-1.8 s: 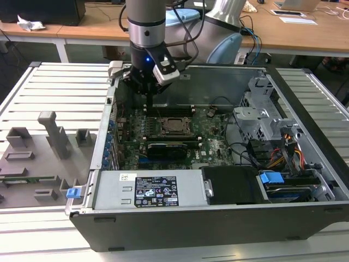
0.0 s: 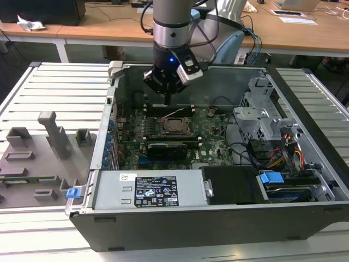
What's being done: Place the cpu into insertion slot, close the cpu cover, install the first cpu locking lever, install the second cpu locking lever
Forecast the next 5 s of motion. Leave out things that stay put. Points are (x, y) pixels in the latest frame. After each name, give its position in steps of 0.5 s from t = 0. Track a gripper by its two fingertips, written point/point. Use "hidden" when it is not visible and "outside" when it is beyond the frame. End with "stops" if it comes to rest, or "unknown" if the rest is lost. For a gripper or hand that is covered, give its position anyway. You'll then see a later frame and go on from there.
gripper: (167, 105)/(167, 105) (171, 104)/(171, 104) (171, 104)/(171, 104) (172, 106)/(172, 106) (174, 108)/(174, 108) (175, 109)/(174, 109) (176, 110)/(176, 110) (177, 111)/(177, 111) (179, 112)/(179, 112) stops

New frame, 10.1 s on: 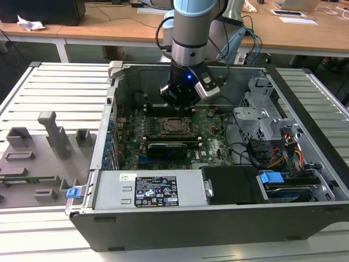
gripper: (181, 117)/(180, 117) (181, 112)/(181, 112) (182, 111)/(181, 111) (182, 116)/(182, 116) (183, 120)/(183, 120) (183, 123)/(183, 123) (183, 128)/(183, 128) (178, 129)/(177, 129) (173, 130)/(173, 130) (170, 132)/(170, 132) (168, 133)/(168, 133)

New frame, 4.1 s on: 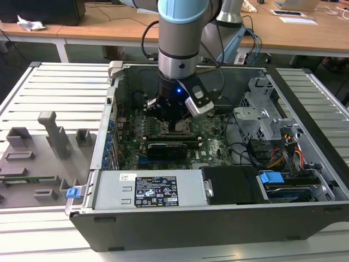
gripper: (172, 130)/(172, 130) (170, 132)/(170, 132) (167, 133)/(167, 133) (166, 133)/(166, 133) (165, 135)/(165, 135) (163, 134)/(163, 134) (162, 135)/(162, 135) (162, 135)/(162, 135) (161, 135)/(161, 135) stops

